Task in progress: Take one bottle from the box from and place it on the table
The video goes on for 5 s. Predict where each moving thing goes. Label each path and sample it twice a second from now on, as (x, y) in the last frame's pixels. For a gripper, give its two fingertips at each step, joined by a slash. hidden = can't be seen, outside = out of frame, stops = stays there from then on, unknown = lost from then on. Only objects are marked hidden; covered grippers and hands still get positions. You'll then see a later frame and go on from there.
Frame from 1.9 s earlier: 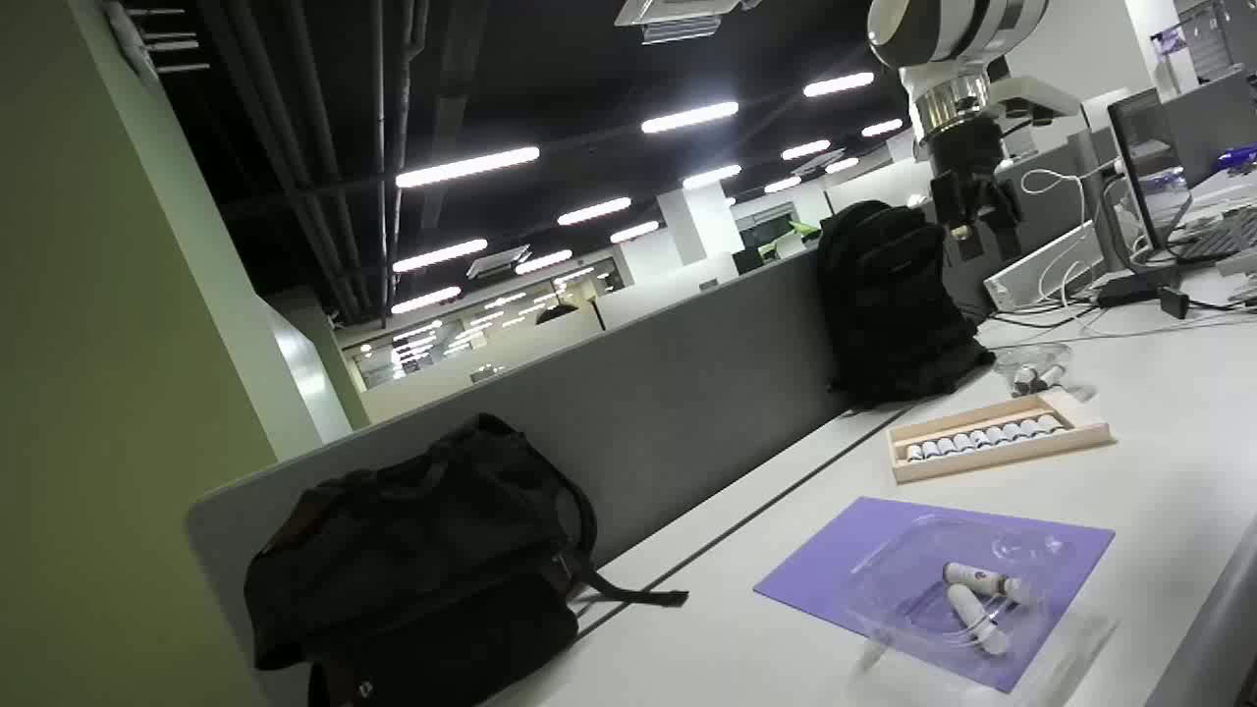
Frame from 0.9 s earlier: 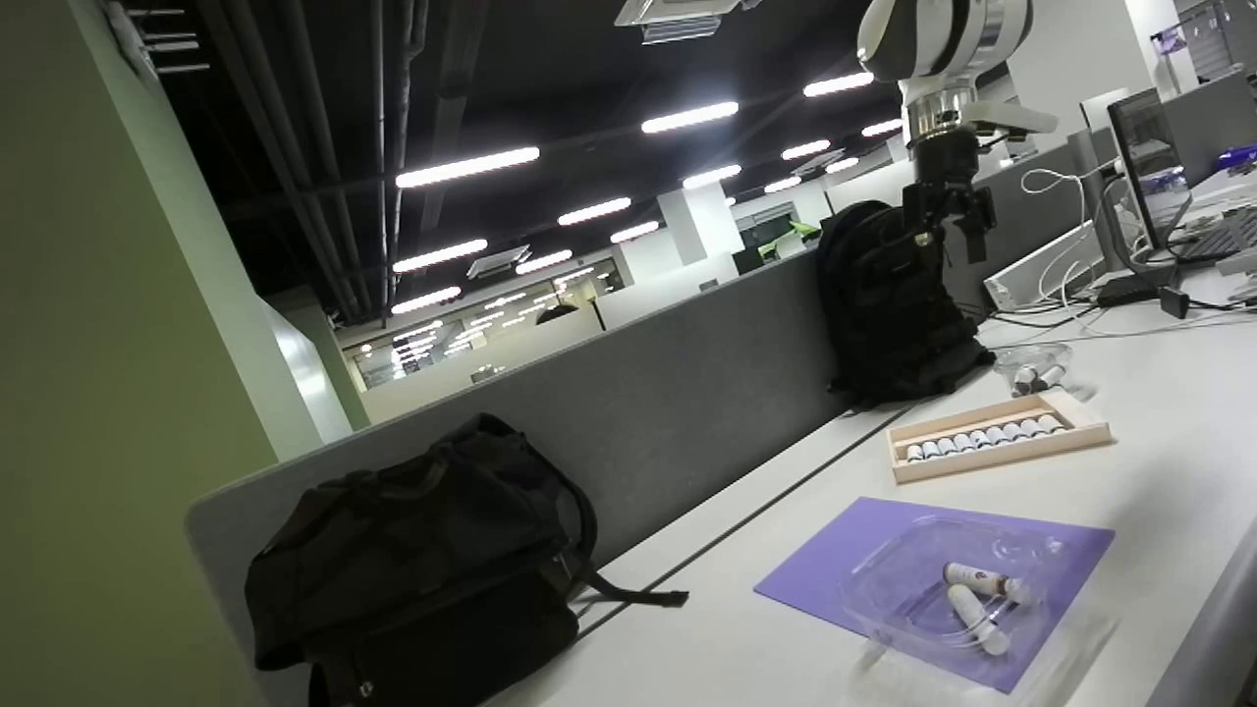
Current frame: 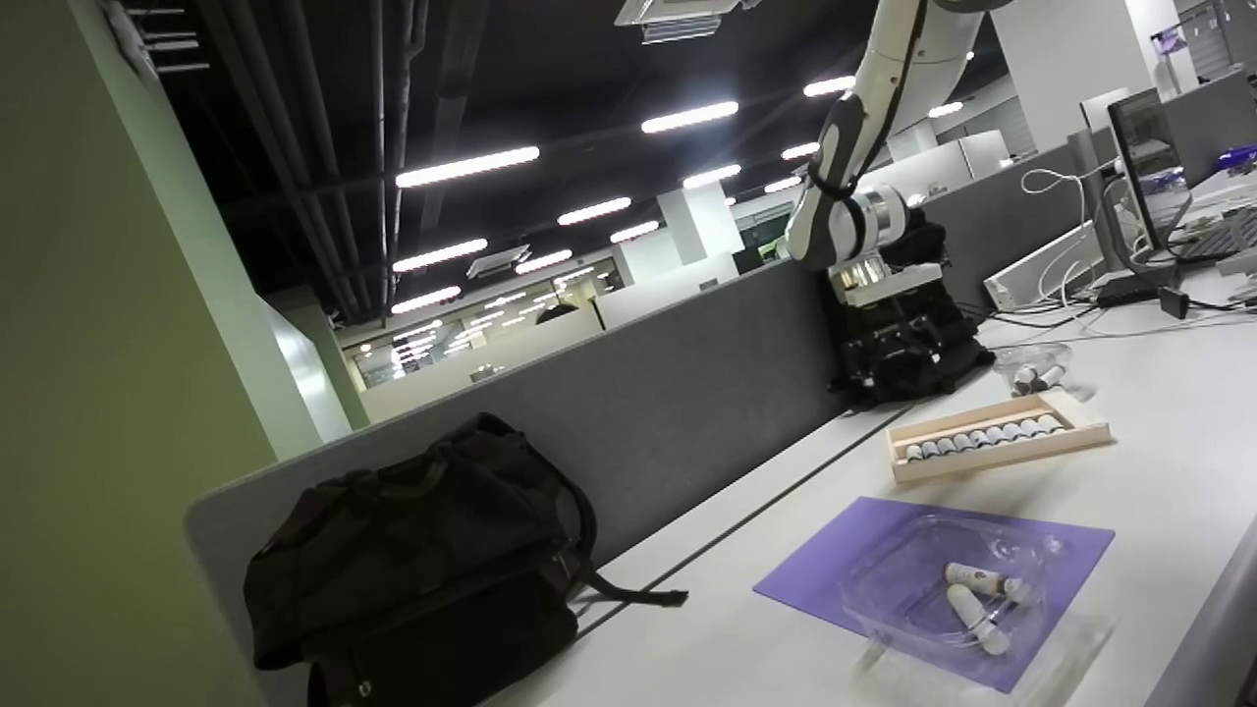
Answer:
gripper: (934, 380)/(885, 398) (934, 379)/(884, 398) (939, 422)/(882, 433) (930, 438)/(874, 442) (945, 437)/(888, 446) (957, 438)/(901, 450) (956, 445)/(901, 458) (950, 445)/(907, 456) (958, 443)/(910, 458) (957, 444)/(915, 458) (955, 446)/(926, 458)

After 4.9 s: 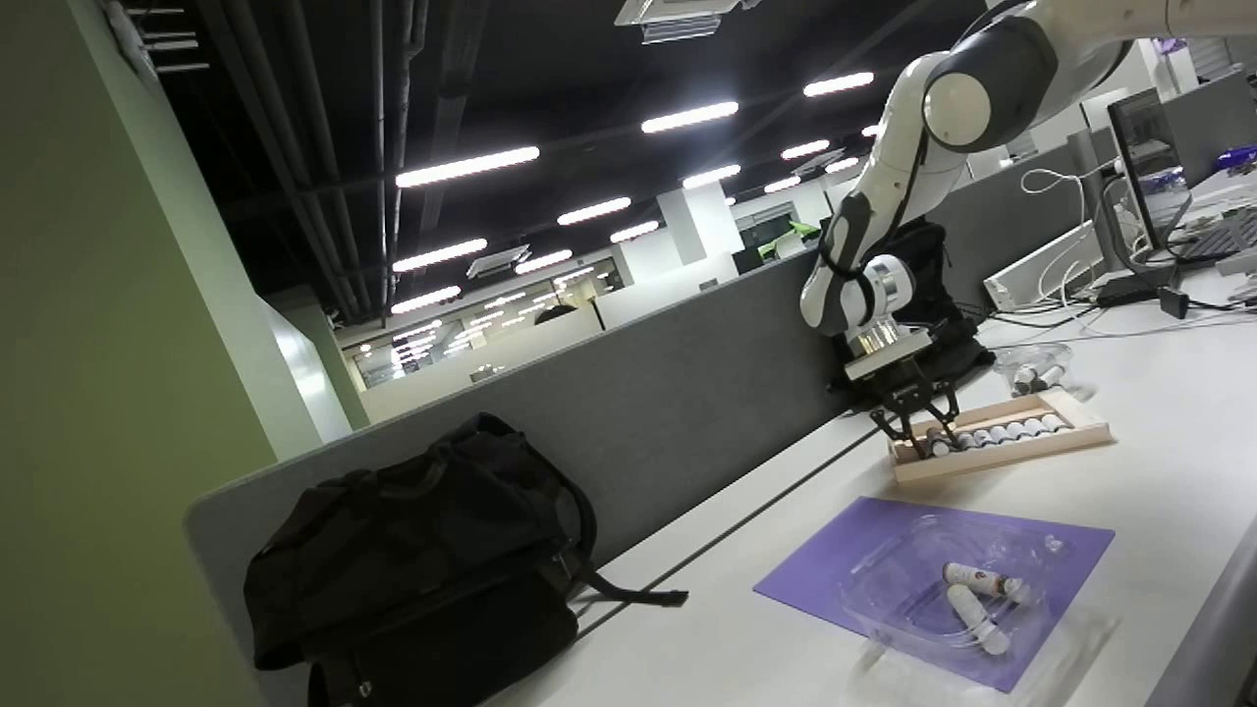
small white bottle: (933, 446) (934, 445) (935, 444) (935, 444) (935, 444) (919, 429) (902, 414) (894, 430) (891, 467) (888, 501) (891, 507)
gripper: (956, 447)/(927, 458) (954, 444)/(925, 456) (943, 430)/(915, 441) (942, 422)/(911, 433) (951, 429)/(920, 442) (946, 438)/(931, 444) (921, 413)/(906, 418) (877, 429)/(865, 434) (871, 484)/(861, 490) (883, 498)/(873, 504) (892, 502)/(880, 510)

